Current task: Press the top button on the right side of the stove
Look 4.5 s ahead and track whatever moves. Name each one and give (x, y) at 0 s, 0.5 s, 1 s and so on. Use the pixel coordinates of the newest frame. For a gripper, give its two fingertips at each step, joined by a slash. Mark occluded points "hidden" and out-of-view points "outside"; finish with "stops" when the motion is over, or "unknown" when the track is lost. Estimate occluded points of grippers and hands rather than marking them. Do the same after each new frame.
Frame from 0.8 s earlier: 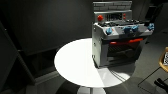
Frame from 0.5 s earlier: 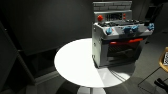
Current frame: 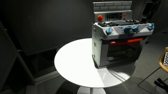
black robot gripper: (143, 22)/(144, 22) (136, 16)/(137, 16) (130, 11)/(131, 12) (129, 12)/(130, 12) (128, 13)/(129, 13) (126, 14)/(128, 14) (126, 15)/(127, 15) (125, 15)/(126, 15) (125, 15)/(126, 15) (126, 14)/(127, 15)

